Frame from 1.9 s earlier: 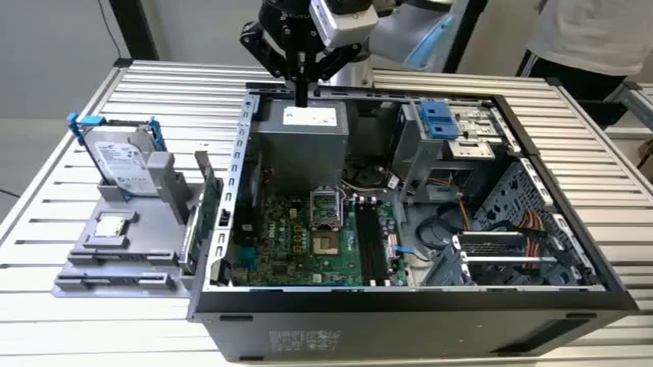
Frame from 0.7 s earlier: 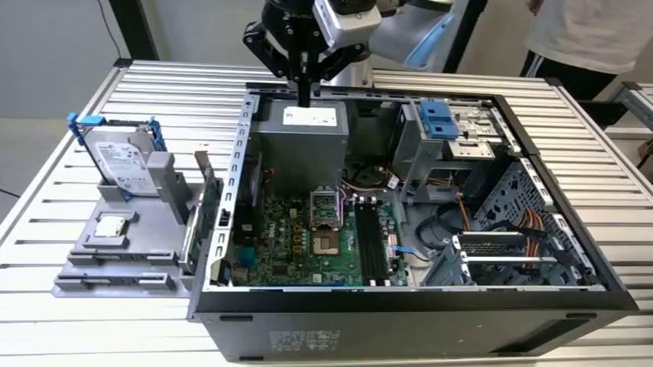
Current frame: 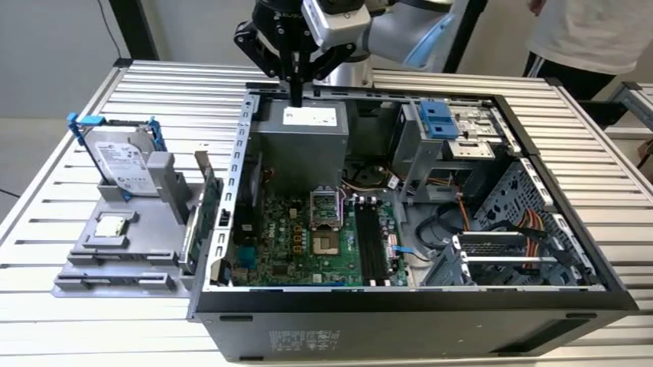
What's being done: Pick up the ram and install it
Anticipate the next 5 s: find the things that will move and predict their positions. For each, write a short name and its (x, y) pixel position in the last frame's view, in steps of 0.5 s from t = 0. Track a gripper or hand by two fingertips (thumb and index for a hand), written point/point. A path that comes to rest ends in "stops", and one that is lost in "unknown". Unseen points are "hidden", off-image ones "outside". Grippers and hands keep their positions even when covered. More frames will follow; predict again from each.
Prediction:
human hand: (532, 9)/(537, 16) (532, 9)/(537, 16) (532, 9)/(537, 16) (532, 10)/(537, 17) (532, 10)/(537, 17) (532, 10)/(537, 17) (529, 9)/(534, 16) (516, 16)/(523, 23) (502, 26)/(512, 33) outside outside
gripper: (298, 103)/(298, 103) (294, 103)/(294, 103) (289, 103)/(289, 103) (283, 103)/(283, 103) (273, 102)/(273, 102) (261, 102)/(261, 102) (251, 102)/(251, 102) (242, 101)/(242, 101) (234, 101)/(234, 101) (226, 101)/(226, 101) (219, 101)/(219, 101)

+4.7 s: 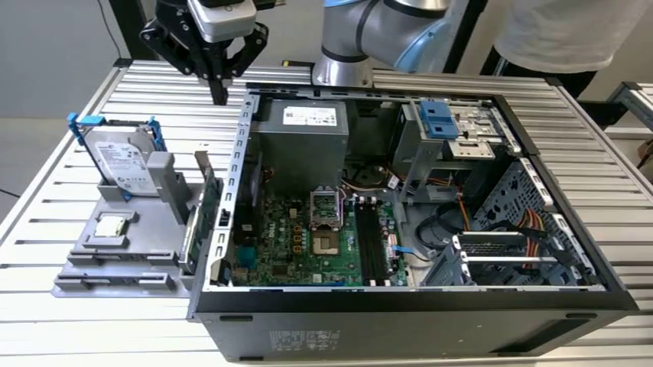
gripper: (223, 101)/(223, 101) (216, 100)/(216, 100) (209, 100)/(209, 100) (202, 100)/(202, 100) (195, 100)/(195, 100) (187, 100)/(187, 100) (180, 99)/(180, 99) (173, 99)/(173, 99) (166, 99)/(166, 99) (159, 99)/(159, 99) (151, 99)/(151, 99)

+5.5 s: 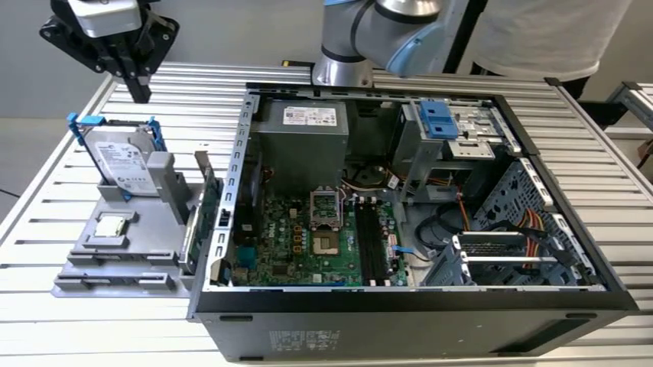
gripper: (145, 98)/(145, 98) (139, 98)/(139, 98) (137, 98)/(137, 98) (134, 98)/(134, 98) (128, 98)/(128, 98) (118, 99)/(118, 99) (110, 100)/(110, 100) (103, 101)/(103, 101) (96, 102)/(96, 102) (91, 104)/(91, 104) (88, 105)/(88, 105)

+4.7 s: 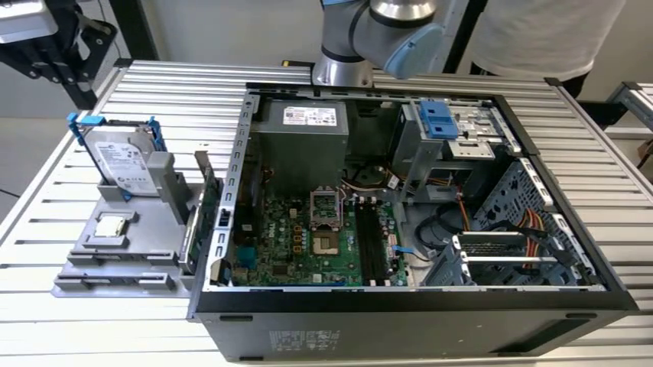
gripper: (90, 105)/(90, 105) (87, 106)/(87, 106) (84, 108)/(84, 108) (81, 109)/(81, 109) (78, 111)/(78, 111) (76, 112)/(76, 112) (74, 115)/(74, 115) (71, 118)/(71, 118) (69, 122)/(69, 122) (66, 126)/(66, 126) (63, 130)/(63, 130)

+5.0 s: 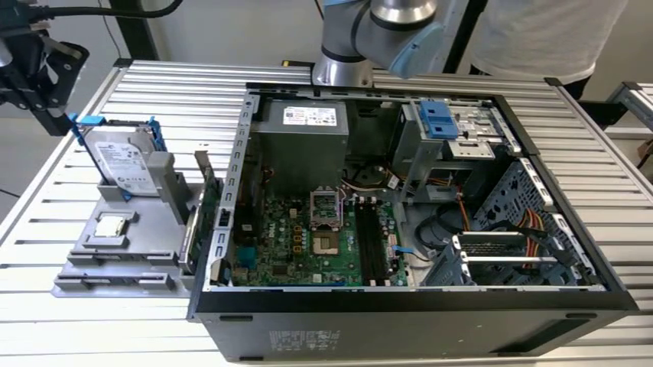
human hand: outside outside outside outside outside outside outside outside outside (581, 34)/(589, 39) (597, 41)/(603, 52)
gripper: (63, 130)/(63, 130) (60, 135)/(60, 135) (59, 141)/(59, 141) (58, 146)/(58, 146) (53, 154)/(53, 154) (50, 161)/(50, 161) (53, 164)/(53, 164) (50, 172)/(50, 172) stops

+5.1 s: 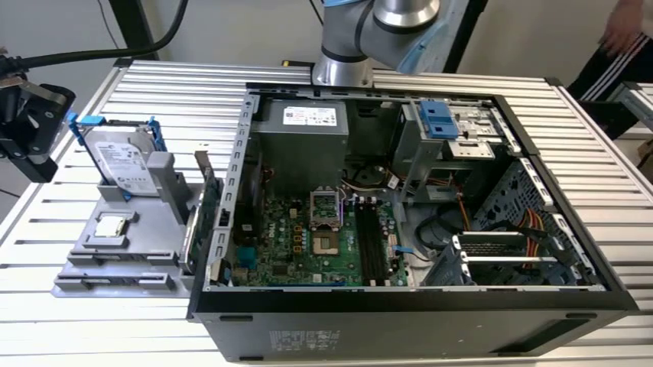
human hand: (600, 43)/(606, 54) (606, 51)/(611, 62) (612, 60)/(616, 69) (618, 68)/(621, 77) (621, 73)/(624, 82) outside outside outside outside outside outside

